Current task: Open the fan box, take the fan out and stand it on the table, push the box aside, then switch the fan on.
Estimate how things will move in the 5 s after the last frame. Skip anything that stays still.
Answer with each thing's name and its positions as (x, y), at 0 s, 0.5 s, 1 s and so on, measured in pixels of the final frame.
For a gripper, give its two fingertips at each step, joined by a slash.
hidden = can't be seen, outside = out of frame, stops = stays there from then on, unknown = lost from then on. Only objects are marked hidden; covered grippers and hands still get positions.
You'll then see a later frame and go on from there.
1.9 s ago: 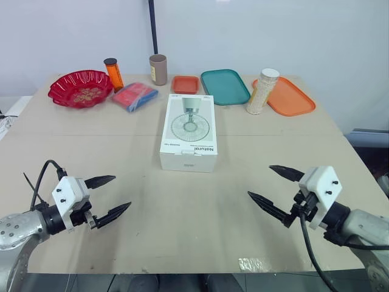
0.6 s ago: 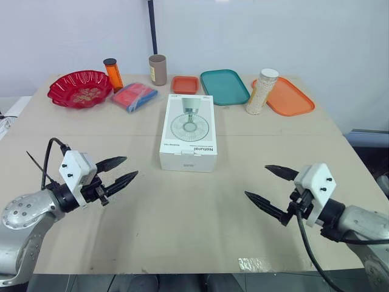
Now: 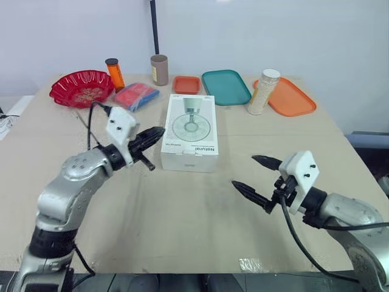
left gripper: (163, 128)/(165, 130) (176, 134)/(178, 136) (178, 133)/(180, 135) (180, 132)/(182, 134) (182, 132)/(184, 134) (183, 132)/(185, 134) (185, 133)/(186, 134) (183, 133)/(185, 135) (182, 133)/(184, 135) (179, 132)/(180, 134) (178, 133)/(180, 134)
right gripper: (251, 156)/(231, 181) (246, 156)/(226, 178) (225, 144)/(206, 167) (208, 134)/(190, 157) (208, 130)/(190, 151) (209, 125)/(190, 145) (214, 126)/(194, 146) (215, 151)/(200, 177) (213, 160)/(200, 186) (220, 165)/(207, 190) (222, 165)/(208, 186)

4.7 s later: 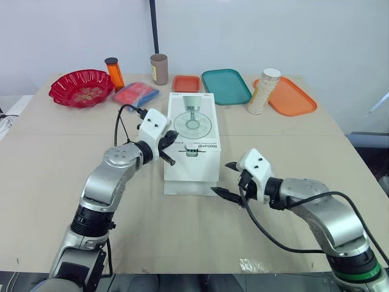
left gripper: (177, 131)/(179, 133) (179, 133)/(181, 135) (179, 131)/(181, 133) (164, 123)/(166, 125) (144, 116)/(146, 118) (152, 114)/(154, 116) (172, 123)/(173, 125) (184, 137)/(186, 138) stops
right gripper: (224, 165)/(210, 187) (221, 164)/(206, 185) (219, 165)/(203, 185) (217, 161)/(201, 182) (214, 147)/(198, 168) (210, 137)/(193, 155) (208, 136)/(190, 151) (205, 139)/(191, 153) (194, 152)/(189, 158) (195, 163)/(193, 165) (205, 160)/(204, 162)

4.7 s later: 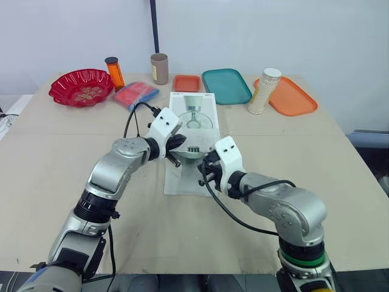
left gripper: (185, 136)/(187, 138) (186, 136)/(188, 138) (187, 136)/(189, 138) (187, 135)/(189, 137) (181, 130)/(183, 132) (175, 131)/(176, 133) (184, 147)/(185, 149) (180, 153)/(181, 155) (167, 154)/(168, 156) (153, 156)/(155, 157) (159, 149)/(161, 151)
right gripper: (199, 165)/(197, 167) (210, 156)/(208, 158) (221, 148)/(219, 150) (225, 141)/(223, 143) (217, 134)/(215, 136) (203, 140)/(201, 142) stops

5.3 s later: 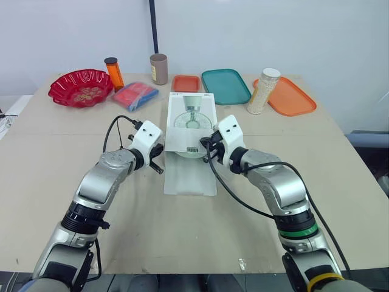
left gripper: (162, 145)/(164, 147) (150, 139)/(151, 141) (168, 163)/(169, 165) (178, 173)/(177, 175) (182, 171)/(180, 176) (186, 167)/(182, 176) (190, 158)/(185, 168) (190, 159)/(186, 169) (192, 157)/(188, 167) (192, 153)/(188, 163) (194, 151)/(190, 161)

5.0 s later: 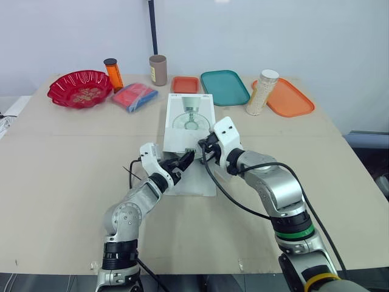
mint green desk fan: (191, 136) (191, 136) (191, 137) (190, 139) (189, 144) (188, 151) (187, 156) (187, 156) (188, 156) (187, 157) (185, 161)
left gripper: (194, 151)/(190, 161) (195, 150)/(193, 157) (194, 153)/(192, 159) (193, 155)/(191, 161) (188, 162)/(186, 168) (184, 171)/(181, 177) (182, 177)/(180, 183) (180, 172)/(177, 181) (177, 165)/(174, 175) (175, 161)/(172, 170) (172, 165)/(169, 173)

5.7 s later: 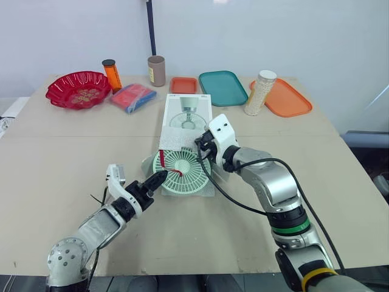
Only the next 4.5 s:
white fan box: (188, 133) (187, 133) (187, 133) (182, 133) (181, 133) (175, 134) (170, 134) stops
mint green desk fan: (183, 166) (178, 178) (173, 184) (170, 192) (171, 193) (167, 196) (163, 201) (158, 203) stops
left gripper: (167, 171)/(165, 178) (162, 186)/(160, 192) (156, 192)/(154, 198) (154, 204)/(153, 209) (156, 204)/(154, 210) (153, 209)/(151, 215) (148, 217)/(146, 222) (143, 217)/(141, 223) (117, 211)/(115, 216) (97, 190)/(106, 212)
right gripper: (196, 139)/(194, 141) (196, 141)/(194, 142) (195, 142)/(193, 144) (193, 142)/(191, 144) (191, 143)/(189, 145) (186, 142)/(185, 144) stops

